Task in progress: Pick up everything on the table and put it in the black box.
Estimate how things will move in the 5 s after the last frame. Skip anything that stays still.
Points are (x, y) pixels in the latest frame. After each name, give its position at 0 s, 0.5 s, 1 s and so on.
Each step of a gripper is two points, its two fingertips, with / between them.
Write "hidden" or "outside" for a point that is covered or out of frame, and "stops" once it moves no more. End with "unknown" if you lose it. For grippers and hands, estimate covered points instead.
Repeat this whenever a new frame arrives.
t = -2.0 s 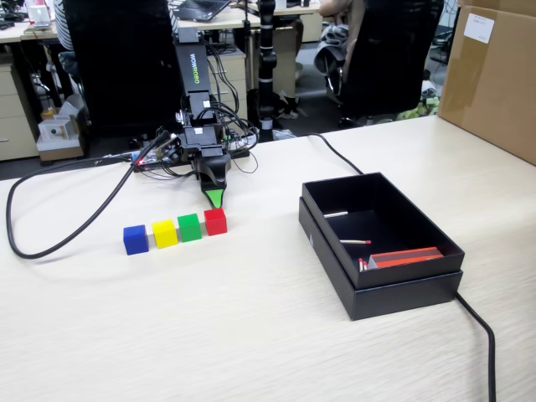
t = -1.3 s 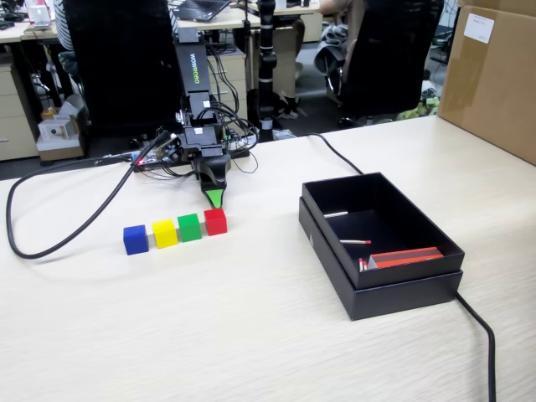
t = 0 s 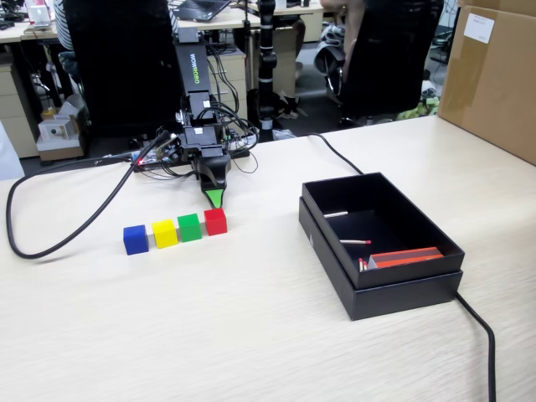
blue cube: (136, 240) (136, 240) (136, 240) (136, 240) (135, 240) (154, 236) (253, 213) (353, 189) (357, 217) (358, 229) (358, 229)
black robot gripper: (217, 209)/(218, 188) (204, 186)/(204, 188) (161, 203)/(159, 212) (138, 223)/(133, 238) (136, 237)/(130, 255) (151, 237)/(147, 251) (247, 218)/(257, 223) (343, 199)/(368, 194) (335, 210)/(368, 206) (272, 199)/(297, 198) (179, 203)/(189, 212)

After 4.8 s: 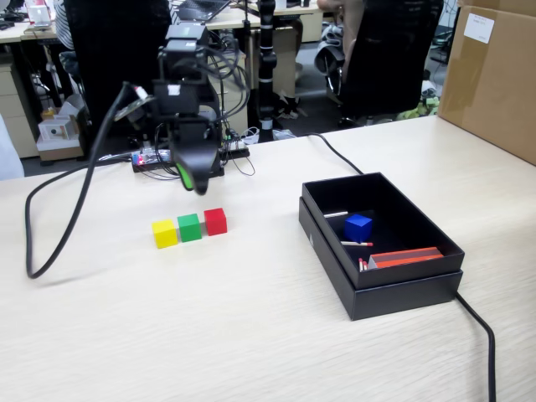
yellow cube: (165, 234) (165, 234) (176, 211) (219, 190) (361, 181) (370, 210) (376, 221) stops
green cube: (189, 228) (189, 228) (189, 228) (189, 228) (189, 228) (189, 228) (189, 228) (189, 228) (195, 220) (211, 200) (295, 192)
black robot gripper: (188, 190)/(201, 194) (166, 223)/(172, 238) (173, 209)/(180, 222) (213, 193)/(224, 203) (350, 182)/(377, 187) (352, 199)/(379, 203) (312, 180)/(344, 180) (236, 203)/(252, 211) (194, 214)/(201, 225) (201, 205)/(210, 213) (284, 200)/(301, 205)

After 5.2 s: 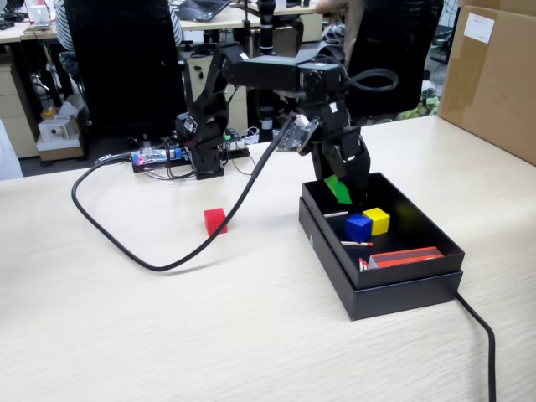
green cube: (347, 192) (361, 212) (365, 211) (365, 211) (365, 211) (365, 211) (366, 210) (364, 208) (348, 214) stops
red cube: (215, 222) (215, 222) (215, 222) (215, 222) (215, 222) (214, 223) (314, 176) (339, 218) (332, 234) stops
black robot gripper: (338, 199)/(359, 203) (342, 215)/(376, 223) (266, 175)/(291, 174) (213, 198)/(224, 213) (213, 223)/(223, 240) (210, 224)/(212, 237) (302, 184)/(323, 185) (324, 208)/(344, 214) (286, 162)/(312, 147) (208, 190)/(217, 175) (218, 209)/(227, 191)

